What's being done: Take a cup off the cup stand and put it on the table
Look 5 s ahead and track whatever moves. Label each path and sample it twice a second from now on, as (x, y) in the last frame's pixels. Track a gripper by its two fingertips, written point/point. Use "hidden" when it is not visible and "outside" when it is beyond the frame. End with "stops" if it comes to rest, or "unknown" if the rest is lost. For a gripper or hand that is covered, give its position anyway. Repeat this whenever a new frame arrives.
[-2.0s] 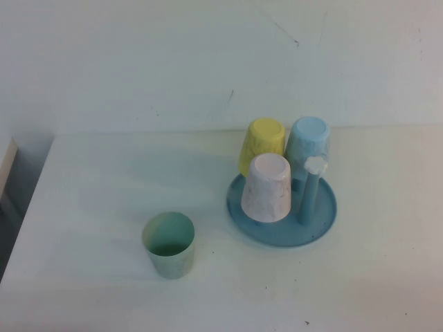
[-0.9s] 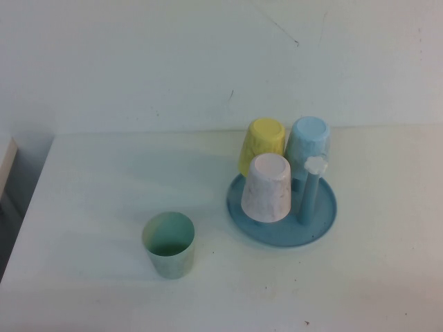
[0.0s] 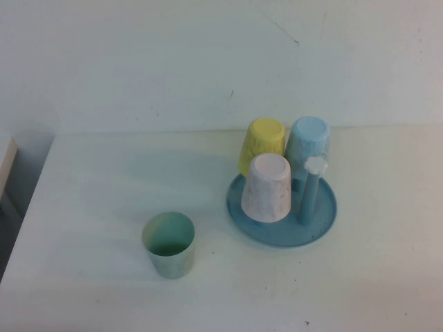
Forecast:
robot's left gripper: outside outside outside outside outside (50, 318)/(50, 318) (71, 165)/(71, 165) (173, 132)/(173, 133) (227, 144)/(266, 172) (252, 155)/(293, 178) (250, 166)/(291, 188)

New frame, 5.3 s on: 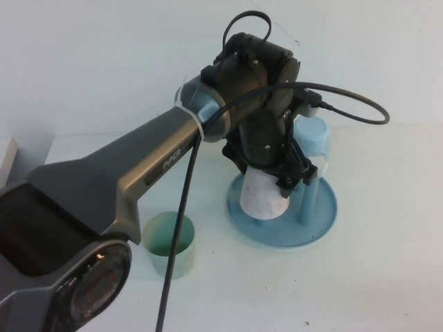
pink cup: (265, 187) (301, 105) (285, 155) (274, 203) (289, 191) (304, 179) (319, 137) (322, 126) (319, 123) (317, 121) (328, 126)
robot's left gripper: (251, 171)/(286, 189) (277, 69)/(322, 84) (268, 98)/(319, 108) (219, 243)/(271, 237) (275, 234)/(310, 201) (287, 208)/(305, 169) (306, 139)/(324, 96) (307, 140)/(324, 96) (307, 140)/(324, 96) (303, 136)/(322, 95) (295, 131)/(313, 94)
robot's right gripper: outside outside outside outside outside (395, 278)/(420, 240) (344, 215)/(355, 181) (343, 194)/(354, 154) (286, 159)/(293, 135) (282, 147)/(287, 134) (281, 147)/(286, 135)

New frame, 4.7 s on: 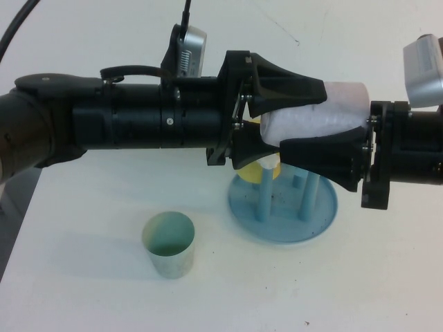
pink cup: (316, 120) (336, 130) (403, 171) (442, 211) (439, 232) (418, 232) stops
robot's left gripper: (302, 136)/(321, 95) (265, 120)/(279, 79) (206, 149)/(207, 149) (150, 169)/(150, 169) (154, 247)/(155, 247) (148, 245)/(149, 245) (90, 225)/(90, 225) (23, 252)/(24, 252) (21, 289)/(21, 290) (49, 329)/(49, 329) (49, 329)/(49, 329)
robot's right gripper: (282, 147)/(287, 135) (285, 147)/(290, 135) (398, 205)/(406, 191) outside (442, 263)/outside (412, 255)/(429, 237) (407, 205)/(419, 192) (423, 215)/(425, 211) outside outside outside

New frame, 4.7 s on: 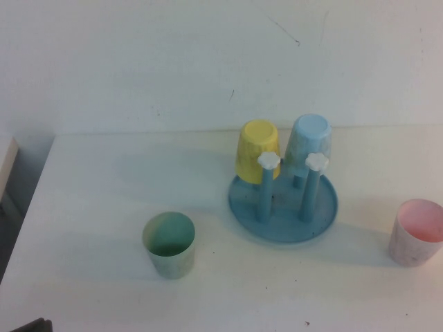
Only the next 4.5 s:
robot's left gripper: (49, 329)/(49, 329) (49, 330)/(49, 330) (50, 330)/(50, 330) (50, 331)/(50, 331) (50, 331)/(50, 331) (50, 331)/(50, 331) (50, 331)/(50, 331) (16, 325)/(16, 325) outside outside

